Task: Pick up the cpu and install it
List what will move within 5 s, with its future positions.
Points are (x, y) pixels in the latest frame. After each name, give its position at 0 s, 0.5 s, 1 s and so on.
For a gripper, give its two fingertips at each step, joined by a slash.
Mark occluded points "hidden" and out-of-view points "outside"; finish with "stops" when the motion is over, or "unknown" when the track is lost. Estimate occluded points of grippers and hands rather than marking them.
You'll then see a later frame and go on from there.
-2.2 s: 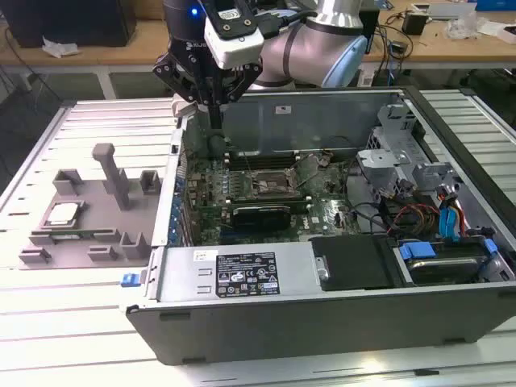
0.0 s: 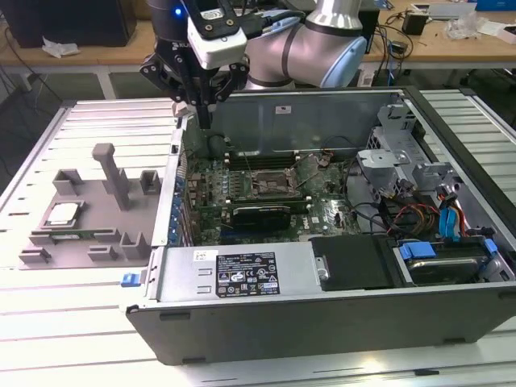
gripper: (208, 126)/(207, 126) (201, 125)/(201, 125) (193, 125)/(193, 125) (188, 125)/(187, 125) (182, 124)/(182, 124) (174, 124)/(173, 124) (165, 124)/(165, 124) (158, 124)/(157, 124) (148, 123)/(148, 123) (141, 122)/(140, 122) (132, 121)/(131, 121)

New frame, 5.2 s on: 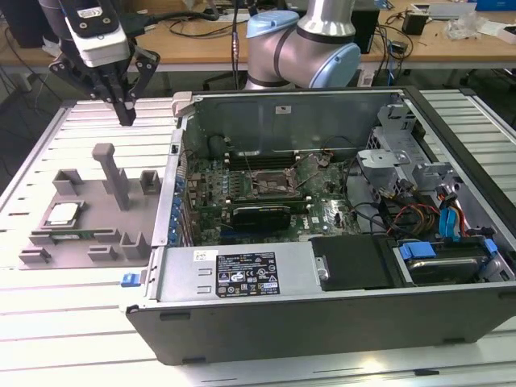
gripper: (129, 121)/(129, 121) (122, 120)/(122, 120) (115, 120)/(115, 120) (105, 119)/(104, 119) (97, 120)/(96, 120) (90, 121)/(89, 121) (81, 122)/(81, 122) (75, 123)/(75, 123) (70, 127)/(70, 127) (64, 131)/(64, 131) (60, 135)/(60, 135)

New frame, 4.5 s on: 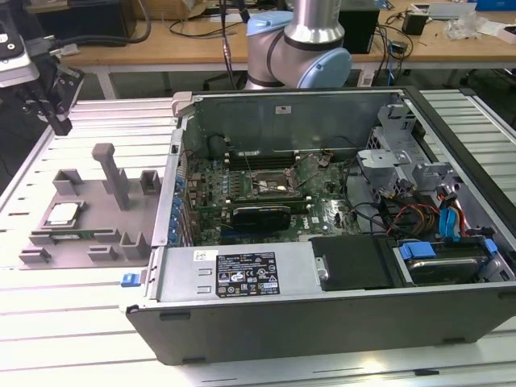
gripper: (64, 131)/(64, 131) (60, 135)/(60, 135) (57, 143)/(56, 143) (57, 148)/(57, 148) (57, 154)/(57, 154) (57, 155)/(57, 155) (57, 155)/(57, 155) (57, 157)/(57, 157) (58, 162)/(58, 162) (55, 167)/(54, 167) (51, 173)/(51, 173)

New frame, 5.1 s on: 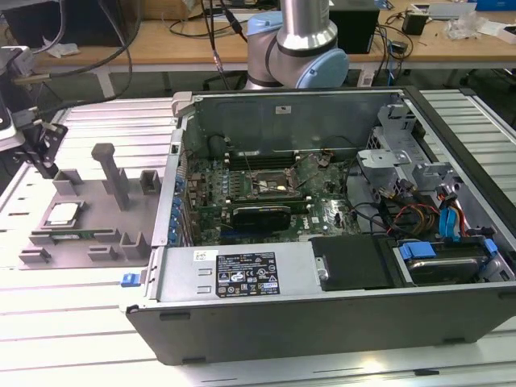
gripper: (51, 174)/(50, 174) (50, 181)/(50, 181) (52, 190)/(52, 190) (54, 196)/(54, 196) (57, 202)/(56, 202) (60, 208)/(60, 208) (60, 208)/(60, 208) (61, 208)/(60, 208) (67, 208)/(54, 208) (73, 207)/(46, 207) (77, 207)/(42, 207)

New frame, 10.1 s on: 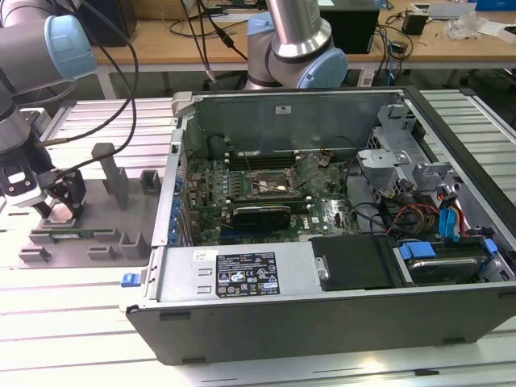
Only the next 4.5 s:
silver square CPU: (63, 214) (62, 213) (62, 213) (62, 213) (60, 211) (57, 208) (55, 204) (51, 200) (46, 191) (40, 182)
gripper: (77, 212)/(48, 213) (77, 212)/(48, 213) (77, 211)/(48, 212) (77, 211)/(48, 212) (75, 212)/(51, 212) (74, 210)/(49, 210) (71, 205)/(46, 206) (67, 199)/(42, 200) (61, 189)/(34, 189) (55, 180)/(28, 181)

